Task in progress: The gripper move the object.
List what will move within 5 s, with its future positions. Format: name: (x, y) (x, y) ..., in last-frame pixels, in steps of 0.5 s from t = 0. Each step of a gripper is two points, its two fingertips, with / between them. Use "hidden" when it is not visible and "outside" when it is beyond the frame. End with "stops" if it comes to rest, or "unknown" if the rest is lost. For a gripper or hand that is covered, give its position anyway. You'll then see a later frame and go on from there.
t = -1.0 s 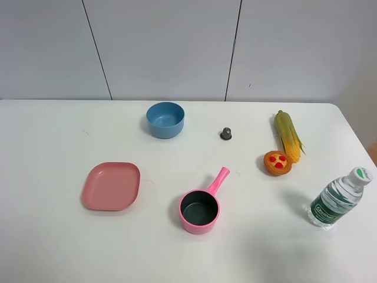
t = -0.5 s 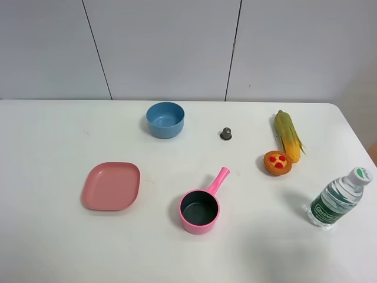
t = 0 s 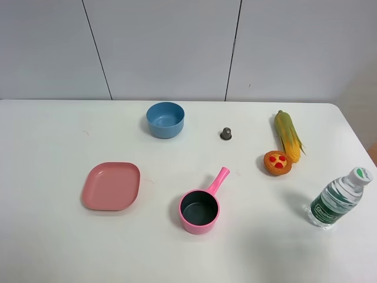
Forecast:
corn cob with green husk: (288, 136) (288, 136) (288, 136) (288, 136) (288, 136) (288, 135) (290, 125) (245, 77) (207, 117) (207, 131) (206, 140)
black robot gripper: outside outside outside (299, 103)/(340, 107) (275, 129)/(309, 133) (269, 131)/(299, 135) (280, 124)/(301, 124) (233, 78)/(255, 78) (197, 118)/(217, 116) (191, 127)/(216, 125) (192, 106)/(223, 104)

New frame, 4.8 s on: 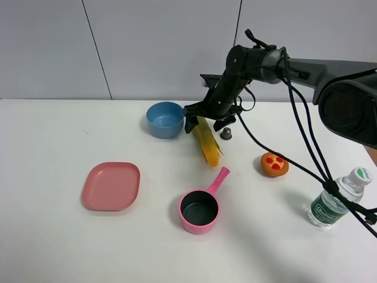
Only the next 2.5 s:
black robot gripper: (187, 133)/(216, 131) (199, 66)/(235, 63) outside outside outside outside

